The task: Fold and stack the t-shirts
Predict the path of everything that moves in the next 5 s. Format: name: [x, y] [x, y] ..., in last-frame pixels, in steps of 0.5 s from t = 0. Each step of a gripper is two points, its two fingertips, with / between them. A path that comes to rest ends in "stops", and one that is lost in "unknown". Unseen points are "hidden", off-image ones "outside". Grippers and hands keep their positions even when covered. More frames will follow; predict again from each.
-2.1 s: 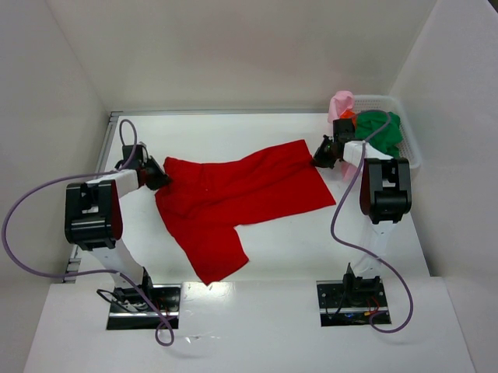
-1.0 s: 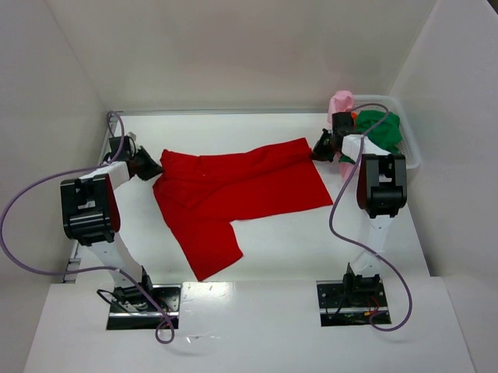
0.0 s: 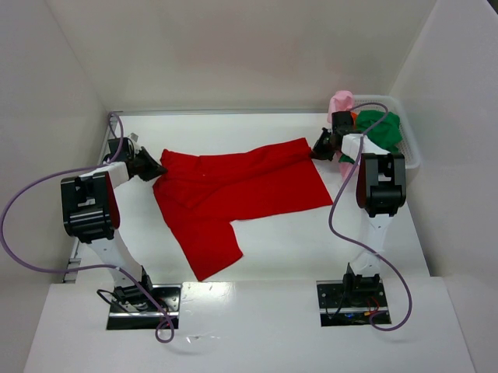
red t-shirt: [234, 195] [233, 194] [230, 188] [233, 184] [233, 182] [230, 185] stops
left gripper: [167, 169]/[166, 173] [159, 152]/[157, 155] [152, 147]/[150, 151] [153, 150]/[151, 153] [152, 144]/[151, 147] [152, 145]/[150, 148] [152, 156]/[151, 159] [154, 161]/[152, 164] [156, 167]/[154, 170] [157, 171]/[156, 174] [157, 171]/[155, 174]
right gripper: [309, 155]/[310, 158] [310, 141]/[312, 144] [308, 131]/[310, 134] [307, 114]/[309, 117] [307, 113]/[308, 116] [305, 128]/[307, 131] [304, 133]/[306, 136] [304, 138]/[306, 142] stops

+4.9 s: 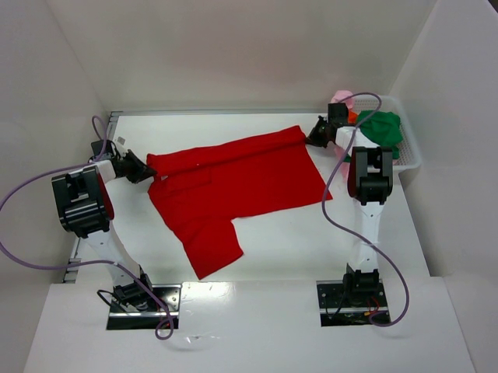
left gripper: [157, 171]/[156, 174] [155, 169]/[153, 172] [153, 167]/[151, 170] [150, 162]/[144, 172] [150, 149]/[139, 160] [171, 150]/[158, 158] [169, 154]/[155, 163] [168, 160]/[154, 168] stops
right gripper: [305, 140]/[307, 143] [307, 139]/[309, 142] [308, 141]/[310, 144] [302, 141]/[310, 148] [297, 140]/[305, 148] [250, 147]/[262, 152] [216, 157]/[230, 160] [205, 168]/[218, 171] [203, 175]/[214, 177] [203, 179]/[212, 181] [207, 184]/[212, 185]

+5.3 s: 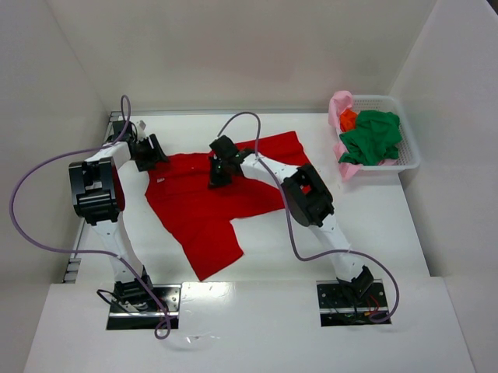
right gripper: [209, 187]/[212, 188] [204, 181]/[207, 182] [204, 181]/[207, 182] [209, 186]/[212, 187] [212, 193]/[216, 194] [214, 203]/[219, 204] [210, 203]/[223, 204] [194, 204]/[207, 204] [178, 205]/[191, 203] [174, 201]/[186, 200] [174, 204]/[182, 204]

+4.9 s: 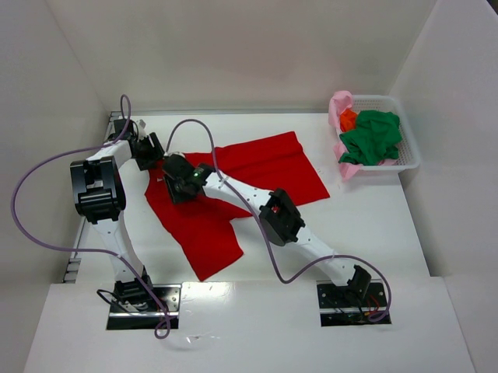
left gripper: [170, 159]/[156, 168] [170, 159]/[156, 168] [170, 159]/[156, 168] [170, 159]/[156, 168] [169, 159]/[156, 168] [167, 159]/[154, 168] [161, 162]/[149, 171] [154, 163]/[143, 173] [154, 159]/[146, 167] [156, 155]/[151, 160] [158, 146]/[153, 150]
right gripper: [174, 204]/[183, 203] [174, 206]/[179, 206] [171, 208]/[175, 208] [168, 218]/[173, 217] [189, 196]/[200, 195] [229, 147]/[242, 150] [253, 145]/[259, 147] [267, 141]/[273, 143] [270, 141]/[275, 143] [277, 140]/[282, 141] [285, 142]/[290, 143]

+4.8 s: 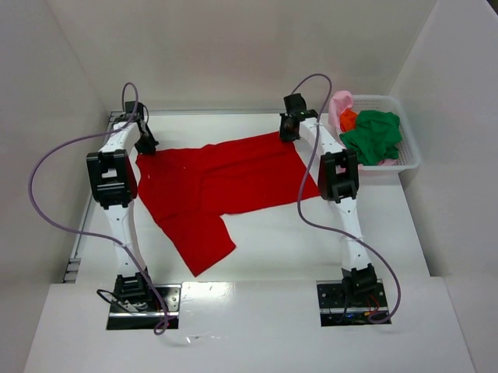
left gripper: [156, 151]/[152, 155] [160, 139]/[154, 143] [164, 128]/[156, 131] [168, 132]/[158, 137] [174, 158]/[161, 168] [180, 185]/[163, 200] [181, 206]/[163, 225] [179, 213]/[163, 234] [180, 220]/[164, 242] [184, 224]/[166, 245] [182, 225]/[169, 243]
right gripper: [281, 140]/[286, 141] [290, 144]/[295, 146] [300, 149]/[305, 151] [304, 154]/[312, 157] [300, 159]/[312, 165] [297, 164]/[313, 172] [297, 178]/[317, 189] [311, 192]/[329, 208] [313, 203]/[331, 222] [314, 207]/[328, 224] [312, 207]/[327, 225]

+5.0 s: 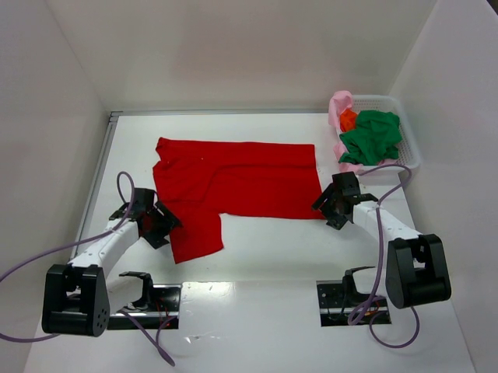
red t-shirt: [229, 189] [229, 188] [229, 188] [229, 187] [229, 187] [230, 181] [232, 175] [233, 170] [234, 166] stops
left gripper: [182, 225]/[169, 242] [176, 234]/[173, 238] [175, 232]/[172, 236] [173, 225]/[170, 229] [171, 218]/[168, 222] [169, 203]/[166, 207] [167, 189]/[164, 193] [164, 172]/[162, 175] [163, 155]/[161, 159] [165, 143]/[163, 147] [167, 142]/[164, 146]
right gripper: [312, 207]/[327, 225] [312, 207]/[327, 225] [315, 208]/[324, 221] [317, 210]/[324, 219] [319, 211]/[323, 218] [319, 198]/[322, 203] [319, 183]/[322, 188] [316, 169]/[318, 173] [314, 157]/[316, 161] [316, 152]/[318, 155] [315, 151]/[317, 154]

